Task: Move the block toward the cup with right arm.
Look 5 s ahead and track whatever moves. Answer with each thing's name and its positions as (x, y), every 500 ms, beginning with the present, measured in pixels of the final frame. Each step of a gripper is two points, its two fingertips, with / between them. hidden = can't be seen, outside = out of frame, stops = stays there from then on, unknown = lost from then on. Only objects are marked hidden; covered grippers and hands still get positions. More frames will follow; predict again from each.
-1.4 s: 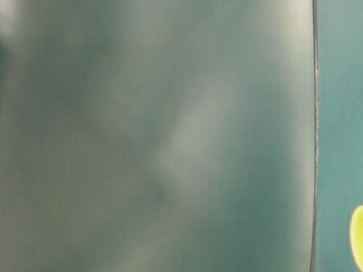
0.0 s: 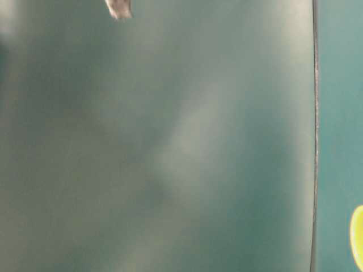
black robot gripper: (126, 17)/(119, 19) (174, 112)/(166, 115) (238, 231)/(216, 231) outside outside outside outside outside outside outside outside

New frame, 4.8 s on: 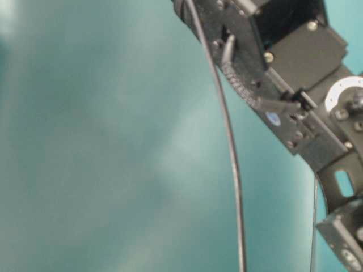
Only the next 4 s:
orange block: hidden hidden hidden hidden hidden (297, 269) (286, 257) (275, 245) (266, 235)

